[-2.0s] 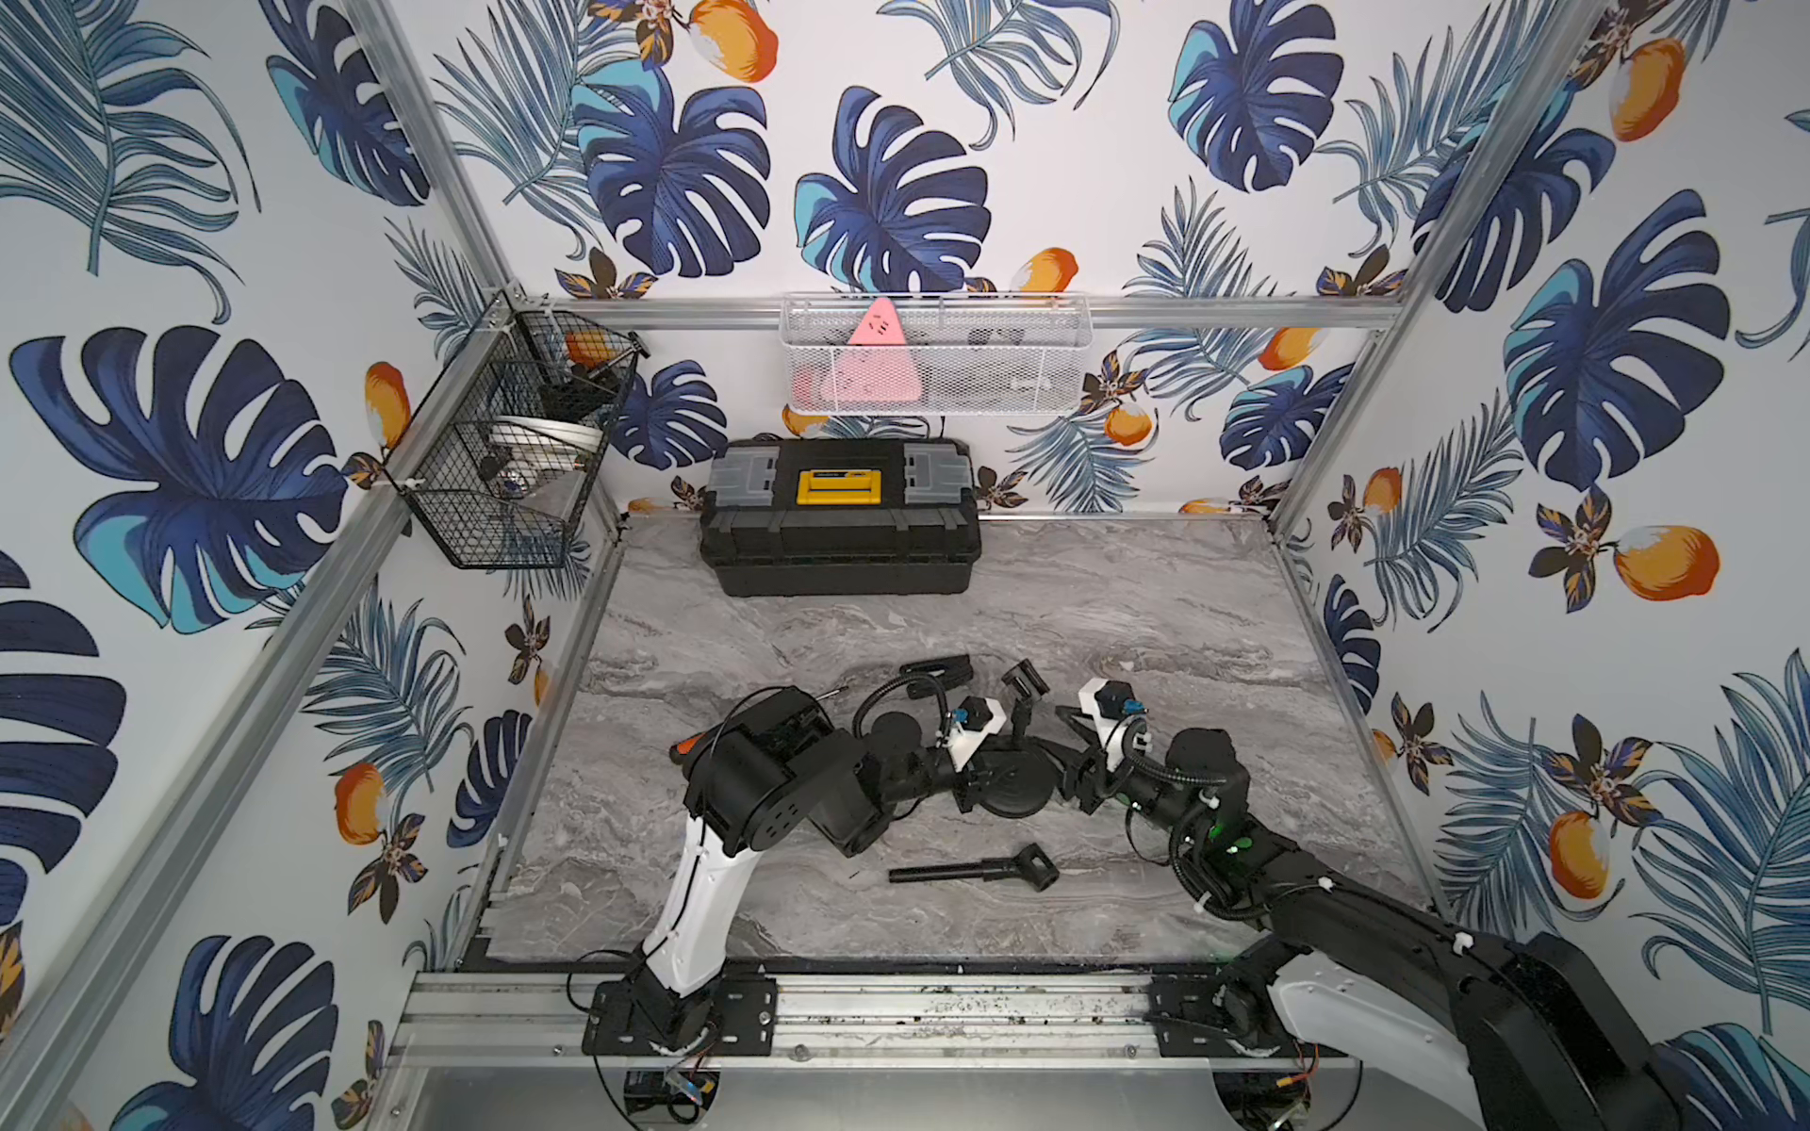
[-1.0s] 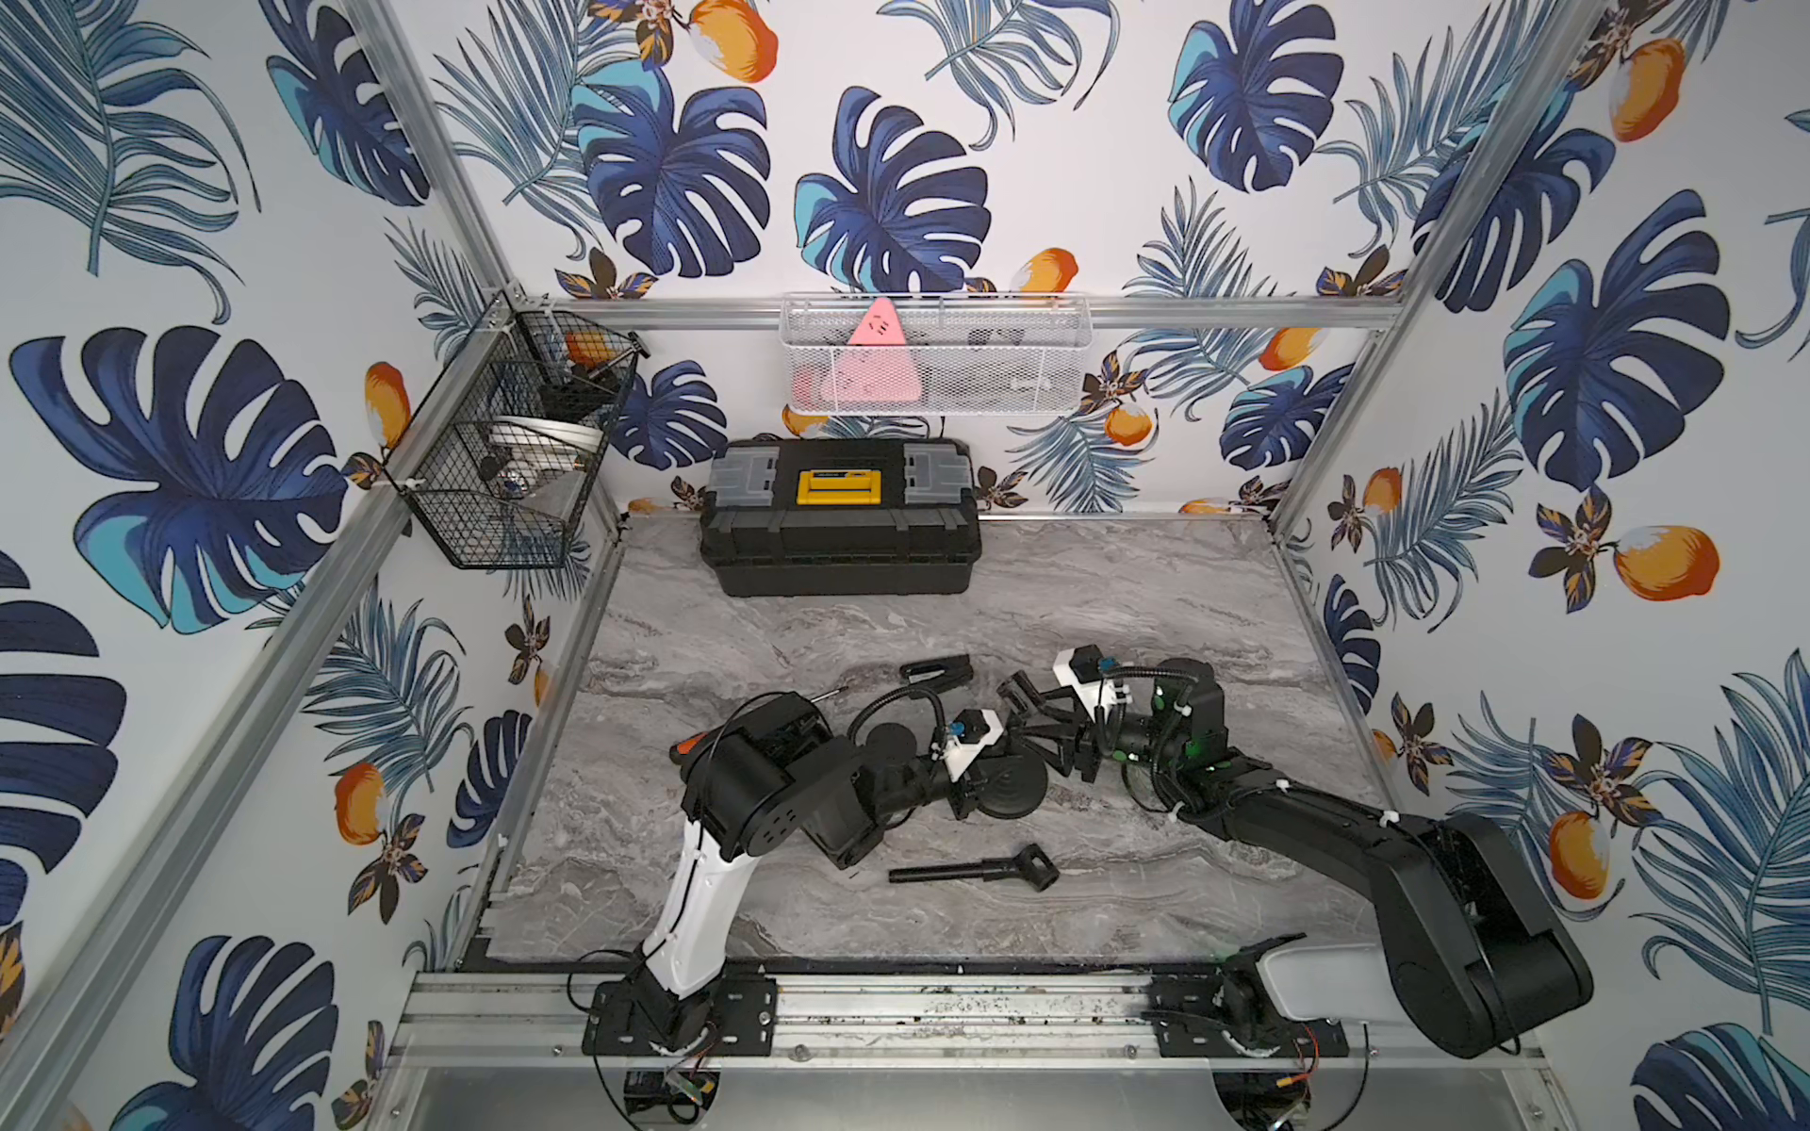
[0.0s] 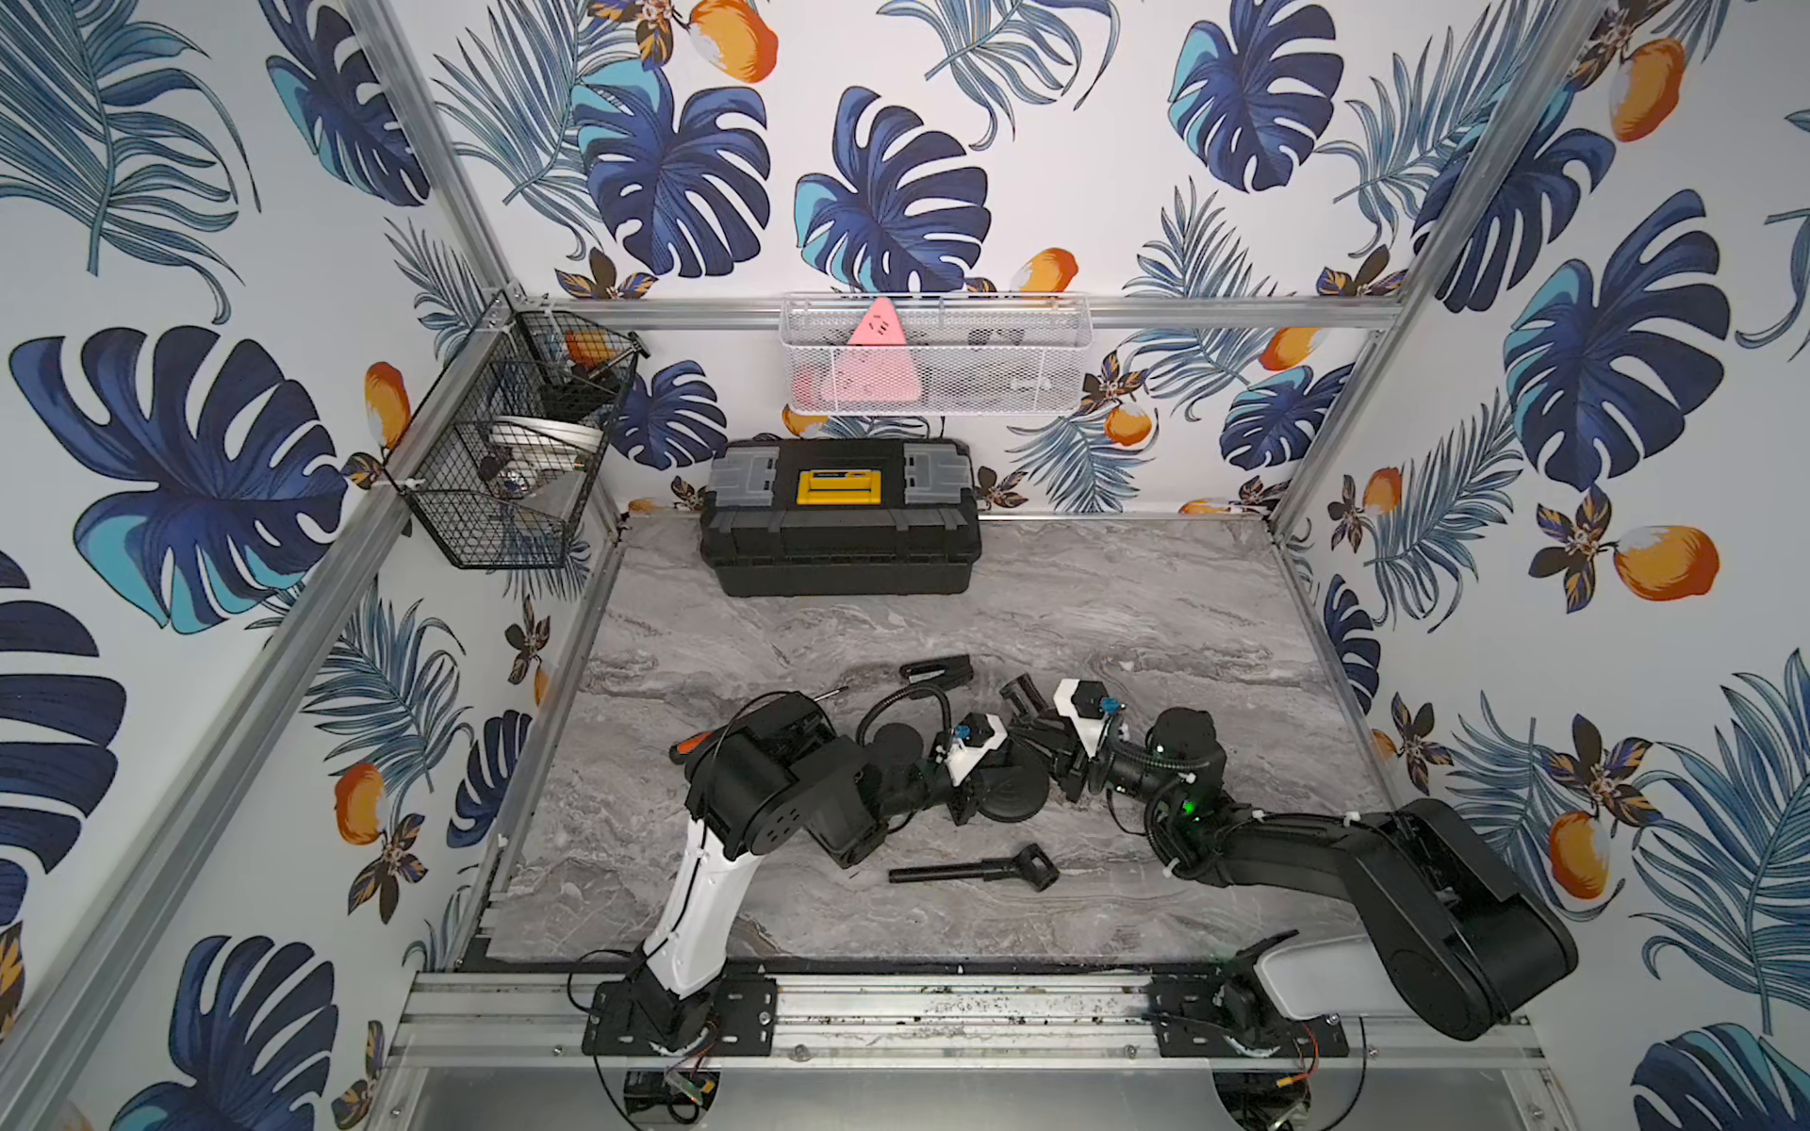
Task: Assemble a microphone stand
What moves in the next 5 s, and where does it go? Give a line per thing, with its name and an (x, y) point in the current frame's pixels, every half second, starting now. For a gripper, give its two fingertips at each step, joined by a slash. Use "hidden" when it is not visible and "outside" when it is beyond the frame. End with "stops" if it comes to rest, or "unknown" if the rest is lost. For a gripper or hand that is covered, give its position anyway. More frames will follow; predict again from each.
robot's right gripper: (1008, 732)/(1015, 719) (1004, 727)/(1016, 718) (1001, 733)/(1027, 717) (1032, 735)/(1051, 710) (1010, 736)/(1020, 705) (1010, 721)/(1012, 713) (1000, 731)/(1007, 718) (1000, 728)/(1012, 718) (990, 748)/(1022, 726) (1026, 737)/(1046, 711) (1005, 727)/(1013, 698)

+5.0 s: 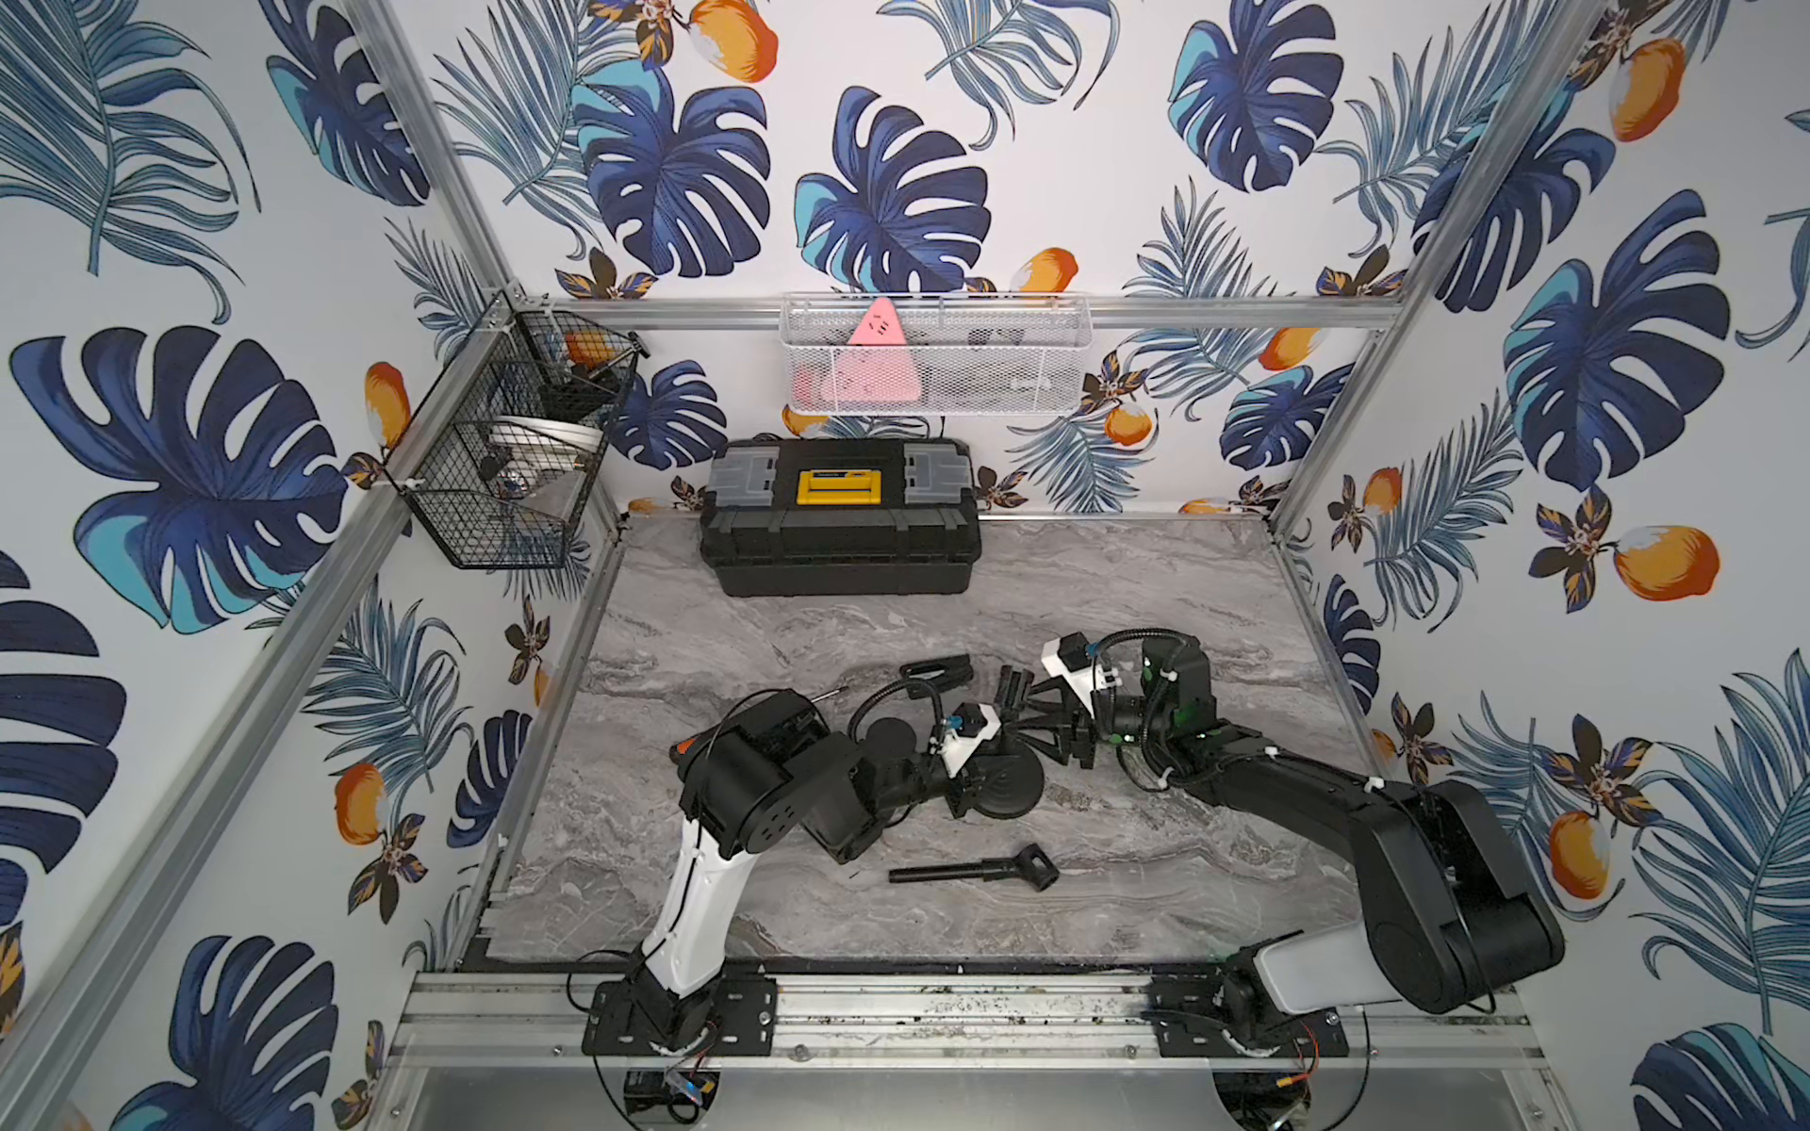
robot's right gripper: (1005, 727)/(1013, 698) (1007, 711)/(1008, 707) (998, 728)/(1004, 716) (1005, 728)/(1016, 720) (1002, 719)/(1016, 712) (1016, 764)/(1037, 743) (1013, 763)/(1033, 744) (1013, 746)/(1033, 729) (999, 753)/(1016, 734) (996, 745)/(1010, 724) (1010, 751)/(1026, 727)

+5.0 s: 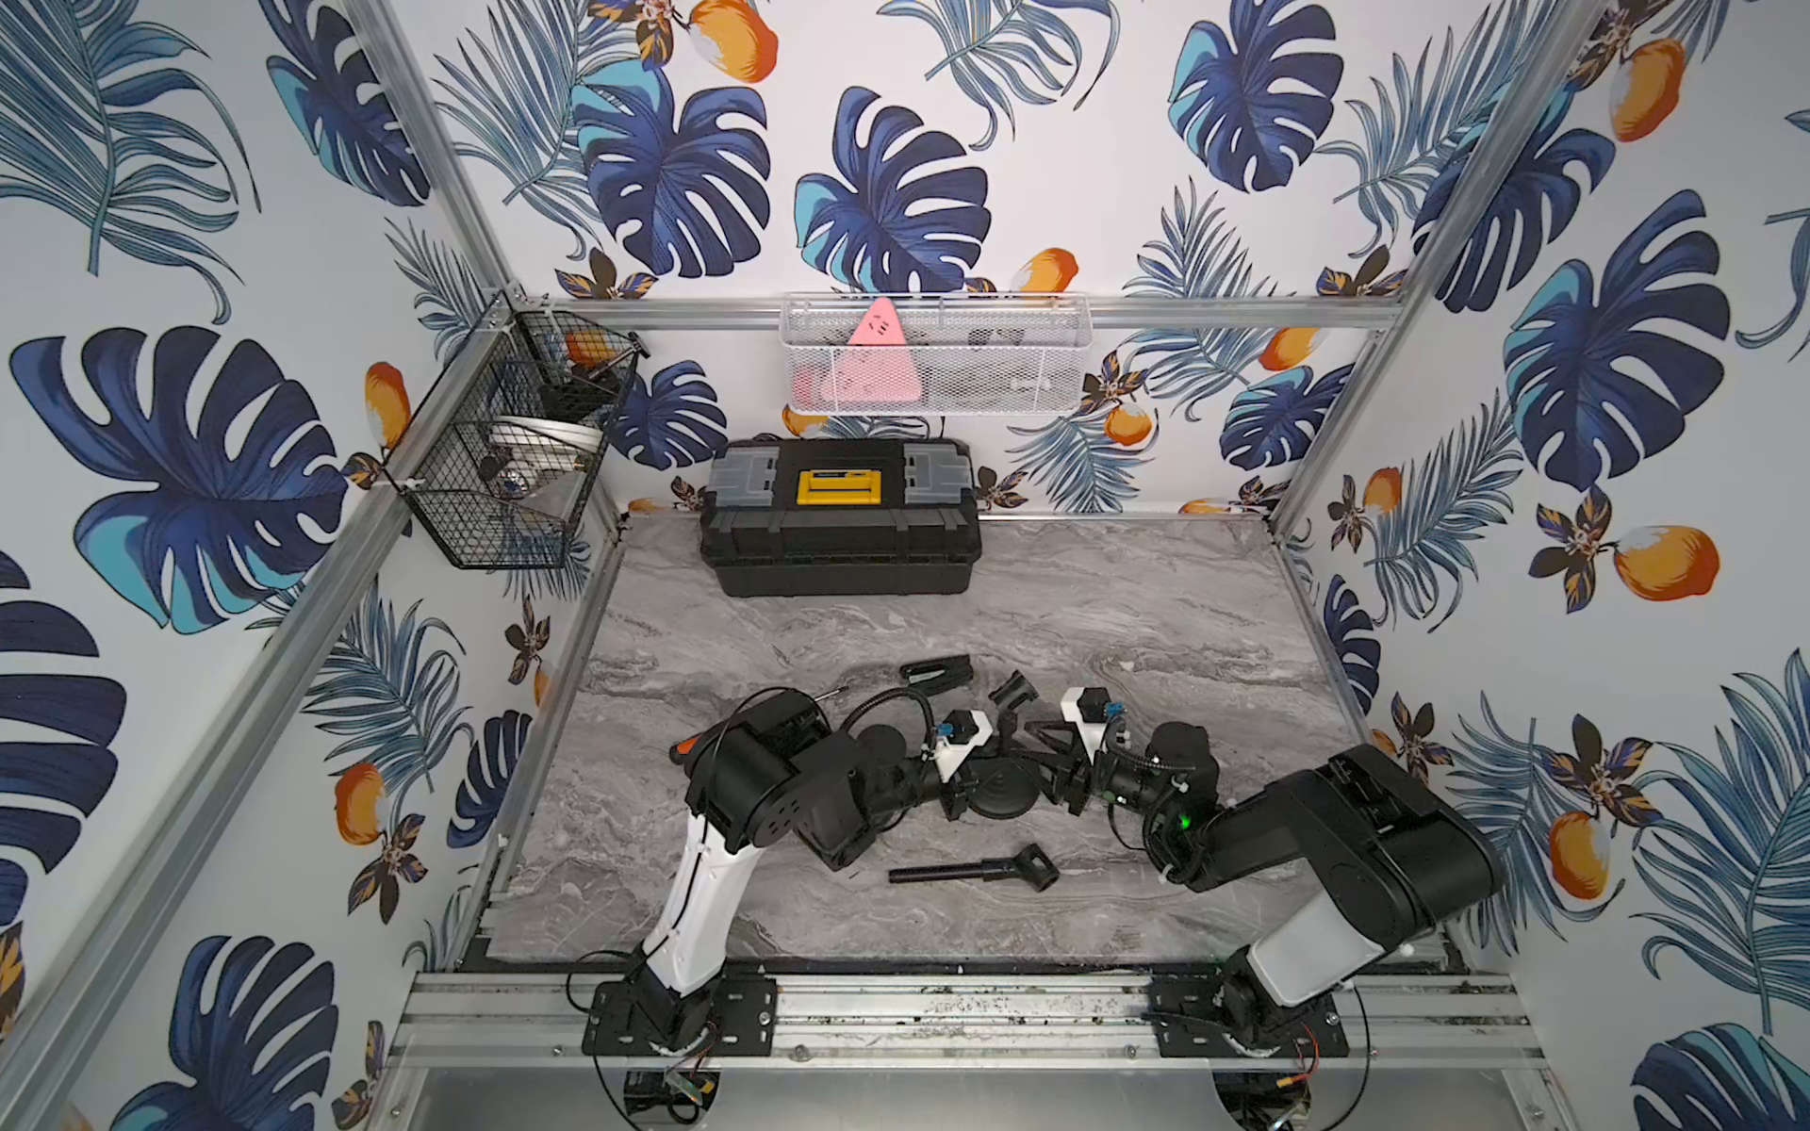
robot's right gripper: (1011, 751)/(1027, 727) (1022, 728)/(1040, 699) (1034, 691)/(1053, 674) (1003, 720)/(1045, 684) (993, 719)/(1037, 681) (1000, 705)/(1031, 680) (1005, 707)/(1035, 684) (1010, 703)/(1040, 685) (1014, 714)/(1062, 681) (1024, 747)/(1056, 720) (1010, 743)/(1026, 717)

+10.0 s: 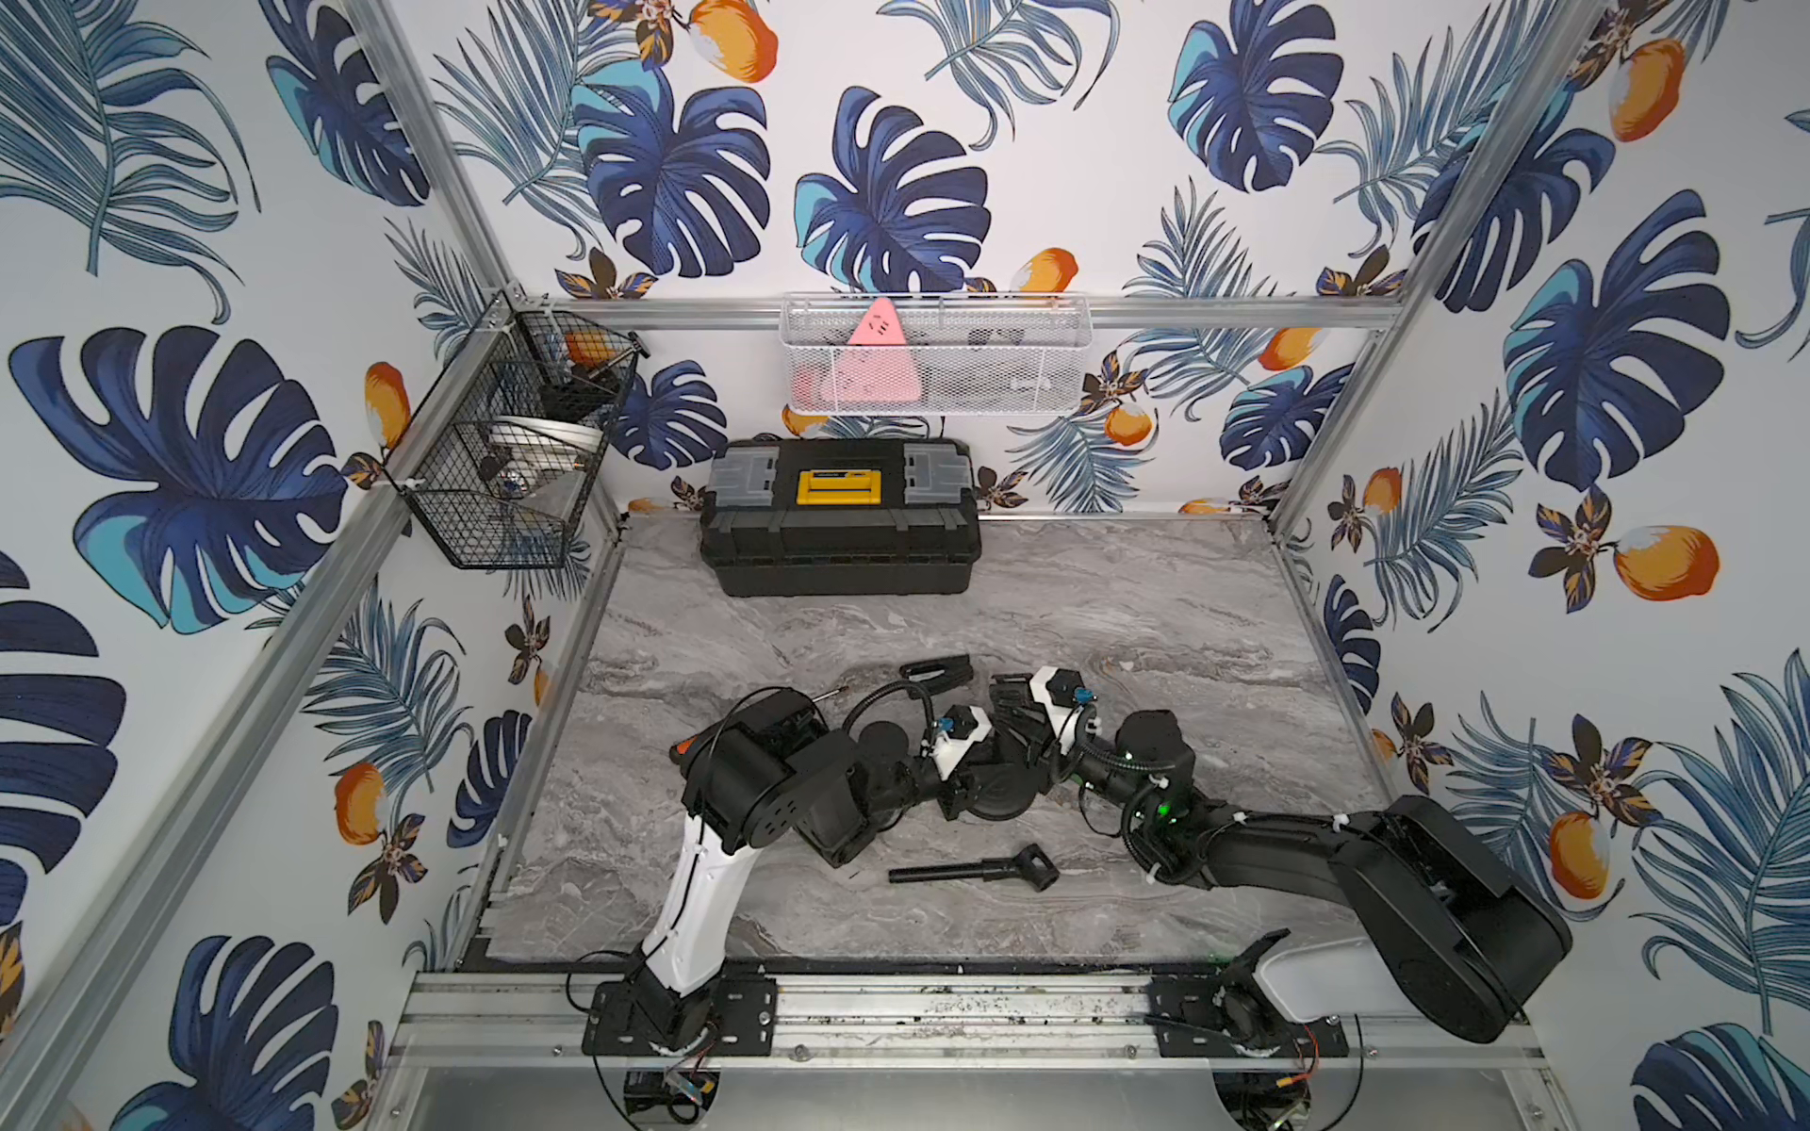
robot's right gripper: (990, 718)/(999, 708) (988, 714)/(1002, 709) (991, 712)/(1006, 707) (1005, 741)/(1037, 720) (994, 739)/(1012, 711) (990, 728)/(1006, 700) (995, 718)/(1000, 708) (984, 721)/(995, 712) (986, 717)/(1001, 712) (1010, 739)/(1039, 717) (1002, 726)/(1013, 696)

